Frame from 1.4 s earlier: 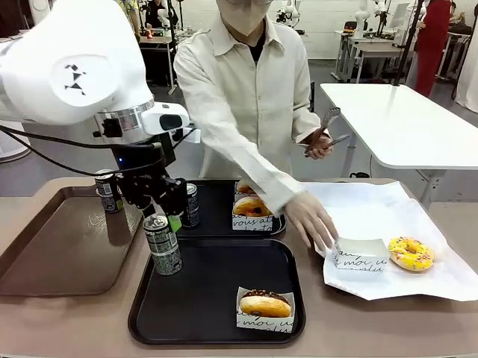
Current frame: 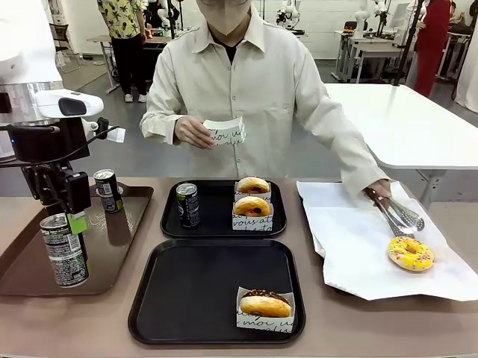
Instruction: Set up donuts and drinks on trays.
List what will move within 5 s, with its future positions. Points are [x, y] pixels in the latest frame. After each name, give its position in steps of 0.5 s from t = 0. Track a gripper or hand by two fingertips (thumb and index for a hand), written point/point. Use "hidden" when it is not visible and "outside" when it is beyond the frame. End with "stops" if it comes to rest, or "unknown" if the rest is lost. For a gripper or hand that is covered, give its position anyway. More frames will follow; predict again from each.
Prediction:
black drink can: [65, 251] [103, 247] [142, 242] [172, 245] [171, 263] [170, 268] stops
white paper donut holder with lettering: [224, 132] [226, 139] [227, 146] [228, 145] [255, 172] [261, 233] [263, 258] stops
yellow sprinkled donut: [411, 254] [348, 192] [285, 131] [229, 127] [250, 160] [259, 226] [262, 253] stops
metal tongs: [394, 213] [351, 172] [308, 132] [269, 119] [292, 110] [320, 109] [319, 114] [300, 123] [290, 125] [283, 125] [282, 127]
hand on the left: [207, 125]/[214, 136] [208, 129]/[215, 141] [208, 133]/[217, 146] [208, 133]/[217, 147] [232, 155]/[240, 172] [242, 215]/[245, 237] outside outside outside outside outside
hand on the right: [371, 197]/[386, 205] [344, 163]/[355, 173] [317, 130]/[323, 142] [288, 114]/[285, 128] [308, 114]/[308, 128] [326, 116]/[330, 127] [320, 123]/[325, 132] [297, 133]/[302, 141] [288, 135]/[292, 144] [281, 135]/[284, 144] [279, 136]/[282, 146]
robot's left gripper: [78, 232]/[61, 224] [86, 236]/[70, 227] [152, 230]/[136, 221] [184, 235]/[168, 225] [187, 252]/[164, 235] [179, 240]/[154, 223] [139, 228]/[112, 212] [127, 223]/[100, 209] [124, 217]/[96, 203] [57, 197]/[22, 185] [48, 201]/[12, 189]

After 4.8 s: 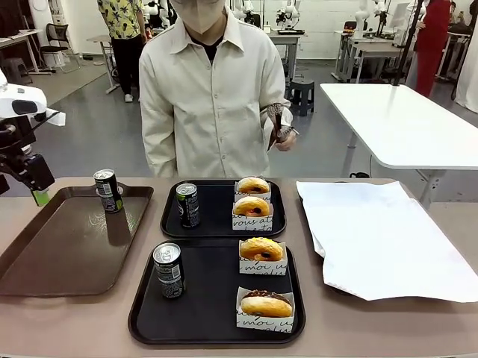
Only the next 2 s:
metal tongs: [279, 125] [286, 129] [293, 132] [297, 134] [297, 134]
hand on the right: [277, 135]/[280, 145] [282, 138]/[285, 148] [287, 142]/[290, 152] [290, 144]/[293, 154] [290, 144]/[293, 154]
robot's left gripper: [43, 203]/[6, 193] [46, 197]/[10, 190] outside outside outside

